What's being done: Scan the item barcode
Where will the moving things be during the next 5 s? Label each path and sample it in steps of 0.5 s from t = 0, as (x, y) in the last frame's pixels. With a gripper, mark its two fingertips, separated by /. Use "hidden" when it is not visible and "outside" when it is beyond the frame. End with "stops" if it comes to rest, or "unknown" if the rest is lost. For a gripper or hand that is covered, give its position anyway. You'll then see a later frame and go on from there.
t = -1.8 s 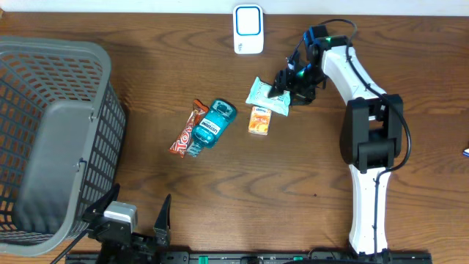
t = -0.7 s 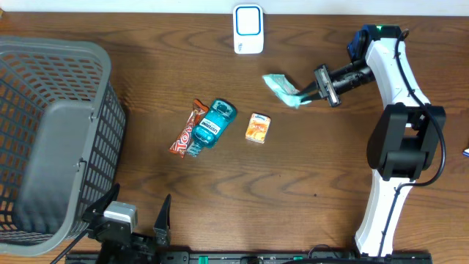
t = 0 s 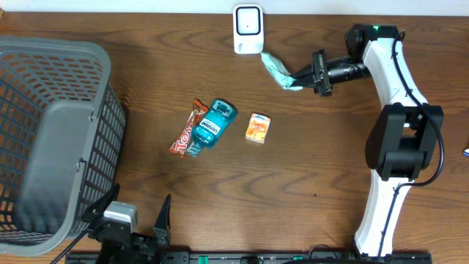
mint green wipes pack: (281, 72) (279, 81) (277, 90) (274, 99) (273, 105) (273, 105) hidden (265, 107) (275, 114) (274, 119) (274, 81)
right gripper: (290, 77)/(291, 84) (287, 84)/(289, 87) (281, 91)/(285, 94) (275, 97)/(280, 101) (271, 102)/(278, 107) (267, 107)/(276, 113) (256, 116)/(268, 123) (257, 114)/(269, 121) (272, 119)/(278, 122) (276, 127)/(279, 128) (274, 88)/(278, 91)

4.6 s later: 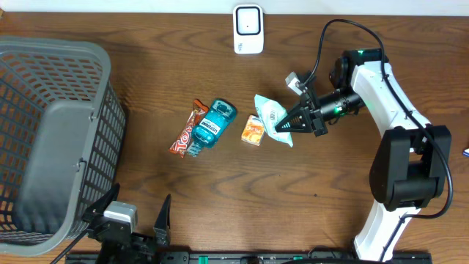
mint green wipes pack: (273, 120) (274, 72) (269, 40) (267, 25) (357, 58) (420, 85) (449, 99) stops
right gripper: (276, 128)/(279, 130) (274, 78)/(278, 81) (266, 45)/(271, 47) (262, 30)/(267, 32) (347, 54)/(354, 56) (411, 76)/(418, 78) (421, 77)/(429, 79) (333, 70)/(350, 76) (249, 116)/(270, 120) (248, 125)/(271, 131) (251, 130)/(264, 134)

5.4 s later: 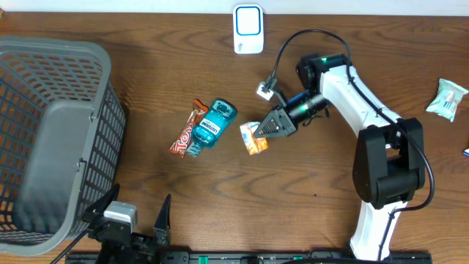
small orange tissue pack: (254, 138) (242, 150) hidden hidden hidden hidden (422, 79) stops
right gripper: (254, 135)/(259, 137) (243, 147)/(247, 143) (246, 104)/(251, 101) (249, 61)/(254, 58) (249, 33)/(255, 31) (271, 29)/(277, 29) (380, 69)/(389, 66) (371, 54)/(378, 58) (252, 83)/(261, 86) (201, 120)/(223, 127) (198, 129)/(225, 133)

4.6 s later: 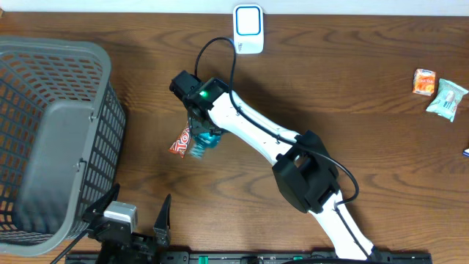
teal Listerine mouthwash bottle: (210, 128) (215, 131) (232, 131) (246, 126) (255, 117) (253, 115) (249, 119) (260, 123) (269, 110) (267, 77) (263, 39)
right gripper: (195, 127)/(221, 135) (199, 130)/(226, 132) (215, 135)/(240, 128) (231, 131)/(253, 120) (245, 117)/(263, 110) (244, 114)/(262, 109) (241, 120)/(257, 113) (255, 125)/(268, 117) (265, 114)/(275, 109) (262, 83)/(272, 77) (257, 47)/(267, 41)

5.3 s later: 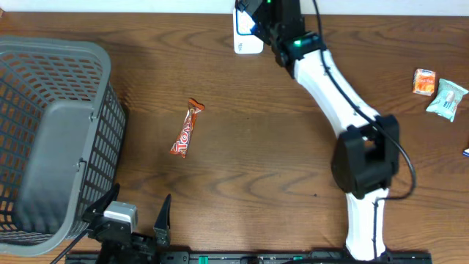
mint green wipes pack: (447, 99) (447, 99) (449, 99) (451, 100) (454, 101) (458, 102) stops
small orange tissue pack: (424, 82) (424, 82) hidden hidden hidden (440, 84) stops
teal Listerine mouthwash bottle: (261, 16) (256, 16) (322, 49) (388, 82) (417, 96) stops
red-orange candy bar: (187, 128) (187, 128) (187, 128) (187, 128) (187, 128) (187, 128) (193, 128) (201, 128) (213, 117) (226, 106) (240, 115)
right gripper: (254, 26)/(265, 18) (251, 22)/(262, 15) (313, 50)/(330, 45) (375, 78)/(398, 76) (345, 74)/(363, 74) (247, 67)/(255, 70) (204, 108)/(216, 109) (192, 140)/(209, 137) (208, 126)/(218, 126) (224, 112)/(228, 114) (239, 117)/(243, 119)

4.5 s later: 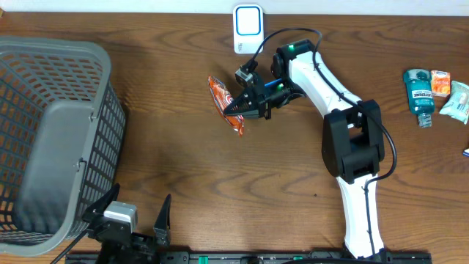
red-orange candy bar: (226, 106) (240, 115) (254, 125) (268, 107) (270, 55) (257, 31) (246, 31) (308, 60) (384, 89) (391, 101) (391, 101)
right gripper: (224, 112)/(228, 114) (239, 117)/(243, 119) (255, 122)/(259, 125) (270, 101)/(274, 105) (272, 50)/(276, 55) (258, 27)/(262, 31) (246, 27)/(251, 31) (307, 53)/(313, 56) (376, 80)/(386, 80) (397, 93)/(414, 94) (429, 97)/(447, 106)

